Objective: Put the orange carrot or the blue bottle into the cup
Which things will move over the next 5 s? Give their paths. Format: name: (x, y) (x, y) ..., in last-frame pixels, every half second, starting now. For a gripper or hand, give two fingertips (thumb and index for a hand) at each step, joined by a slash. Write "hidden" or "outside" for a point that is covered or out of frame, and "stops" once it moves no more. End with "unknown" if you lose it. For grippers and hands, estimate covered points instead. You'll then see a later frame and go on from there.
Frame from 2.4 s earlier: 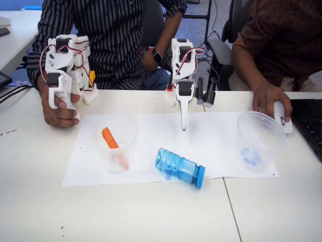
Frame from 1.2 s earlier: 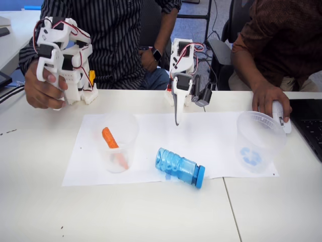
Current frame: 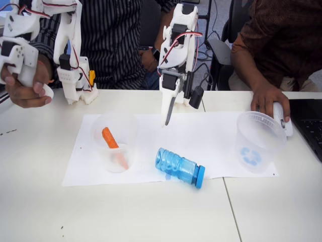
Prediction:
robot gripper: (163, 127)/(167, 125) (160, 134)/(166, 130) (165, 142)/(170, 135) (165, 150)/(171, 140) (161, 157)/(169, 145) (157, 163)/(166, 150) (156, 169)/(165, 154) (158, 173)/(166, 157) (160, 176)/(168, 161) (161, 177)/(168, 162) (163, 174)/(169, 160)
hand on the left: (39, 91)/(13, 82) (35, 93)/(6, 90) (39, 101)/(7, 102) (40, 108)/(7, 110) (38, 114)/(5, 114) (36, 121)/(4, 118) (35, 127)/(3, 125) (37, 132)/(3, 136) (38, 136)/(3, 147) (38, 136)/(8, 146) (37, 131)/(14, 137)

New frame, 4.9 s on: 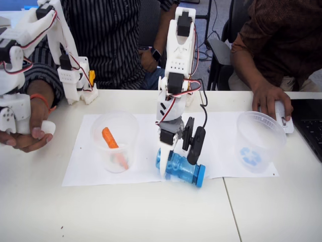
blue plastic bottle: (180, 167) (182, 158) (185, 144) (202, 118) (228, 105) (254, 91) (261, 92) (261, 102) (260, 114) (259, 127) (267, 142)
clear cup with recycling logo: (259, 141) (259, 141) (259, 141) (259, 141) (259, 141) (259, 141) (259, 141) (261, 141) (264, 142) (268, 142) (266, 146)
robot gripper: (163, 176)/(169, 162) (163, 166)/(169, 153) (166, 152)/(172, 141) (182, 126)/(185, 118) (215, 114)/(210, 111) (248, 103)/(235, 103) (257, 105)/(242, 105) (258, 108)/(243, 107) (259, 108)/(243, 107) (260, 107)/(243, 107) (262, 106)/(245, 107)
hand on the left: (37, 136)/(14, 143) (36, 112)/(12, 114) (37, 86)/(14, 81) (52, 55)/(32, 42) (77, 55)/(64, 41) (102, 55)/(97, 40) (109, 57)/(105, 44) (109, 59)/(106, 44) (109, 58)/(106, 42) (110, 57)/(106, 39) (111, 57)/(110, 35)

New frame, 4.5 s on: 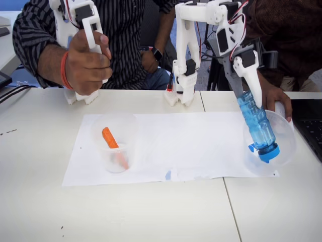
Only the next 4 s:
blue plastic bottle: (259, 127) (267, 142) (272, 137) (275, 137) stops
robot gripper: (260, 107)/(243, 107) (262, 106)/(245, 107) (263, 100)/(245, 105) (238, 75)/(226, 87) (208, 73)/(203, 84) (189, 93)/(188, 103) (185, 119)/(184, 124) (184, 129)/(183, 131) (186, 130)/(184, 131)
hand on the left: (110, 57)/(106, 39) (111, 57)/(110, 35) (105, 47)/(103, 24) (75, 31)/(63, 5) (67, 44)/(54, 21) (69, 75)/(58, 57) (73, 95)/(63, 85) (76, 103)/(69, 97) (76, 106)/(71, 102)
hand on the right: (289, 120)/(272, 118) (288, 121)/(272, 119) (289, 121)/(271, 119) (289, 119)/(271, 118) (289, 119)/(272, 119) (289, 118)/(271, 119) (283, 114)/(270, 118) (278, 92)/(269, 96) (280, 71)/(274, 74)
hand with smartwatch: (141, 52)/(143, 67) (141, 52)/(143, 67) (141, 52)/(144, 67) (141, 52)/(143, 67) (140, 52)/(143, 67) (140, 51)/(143, 67) (140, 51)/(143, 67) (139, 51)/(143, 66) (94, 36)/(93, 44)
hand with black wristwatch: outside outside outside outside outside outside (287, 89)/(294, 92) (288, 89)/(294, 92) (299, 79)/(305, 85)

